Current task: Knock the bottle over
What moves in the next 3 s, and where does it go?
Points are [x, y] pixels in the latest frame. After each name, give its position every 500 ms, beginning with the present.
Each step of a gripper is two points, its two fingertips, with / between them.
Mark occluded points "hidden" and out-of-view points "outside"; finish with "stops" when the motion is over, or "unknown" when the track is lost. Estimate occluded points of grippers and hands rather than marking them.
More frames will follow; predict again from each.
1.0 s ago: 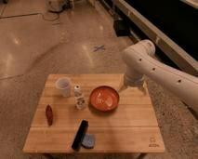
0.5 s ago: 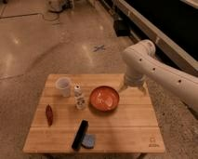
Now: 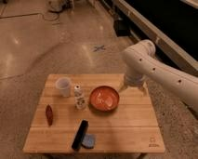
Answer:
robot's right gripper: [140, 93]/[117, 93] [140, 93]/[117, 93] [140, 93]/[117, 93] [138, 93]/[114, 93] [125, 92]/[103, 93] [113, 88]/[92, 91] [104, 86]/[83, 90]

